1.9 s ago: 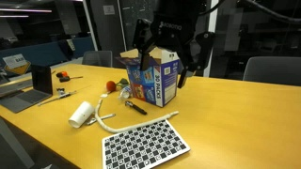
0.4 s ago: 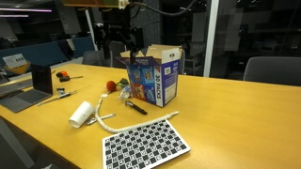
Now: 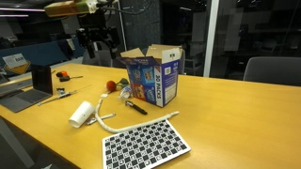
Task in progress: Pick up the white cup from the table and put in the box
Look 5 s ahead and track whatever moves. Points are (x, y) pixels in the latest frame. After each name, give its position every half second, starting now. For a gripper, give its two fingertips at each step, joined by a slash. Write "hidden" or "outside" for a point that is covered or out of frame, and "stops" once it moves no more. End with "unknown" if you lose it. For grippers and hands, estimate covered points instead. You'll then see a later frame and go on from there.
gripper: (114, 59)/(94, 58) (108, 68)/(92, 69) (86, 80)/(71, 78) (98, 89)/(83, 88) (113, 96)/(100, 96) (113, 95)/(102, 93) (98, 87)/(88, 83) (81, 92)/(71, 87) (79, 101)/(68, 96) (75, 107)/(64, 102) (83, 106)/(72, 102)

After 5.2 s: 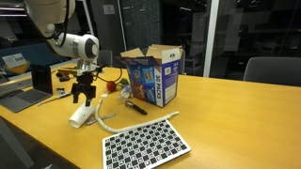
white paper cup: (81, 115) (81, 115) (81, 115) (76, 116) (74, 115) (79, 112) (88, 87) (99, 55) (112, 29) (134, 39) (153, 46)
gripper: (87, 106)/(76, 103) (86, 106)/(75, 103) (79, 109)/(68, 105) (77, 113)/(67, 109) (73, 112)/(69, 110) (73, 110)/(72, 109) (104, 93)/(102, 93) (111, 58)/(110, 58) (103, 21)/(102, 21) (127, 24)/(126, 24) (150, 51)/(149, 51)

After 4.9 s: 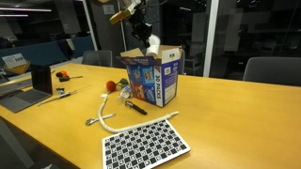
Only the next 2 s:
gripper: (149, 47)/(148, 48) (154, 64)/(150, 64) (157, 52)/(145, 56) (156, 7)/(140, 17) outside

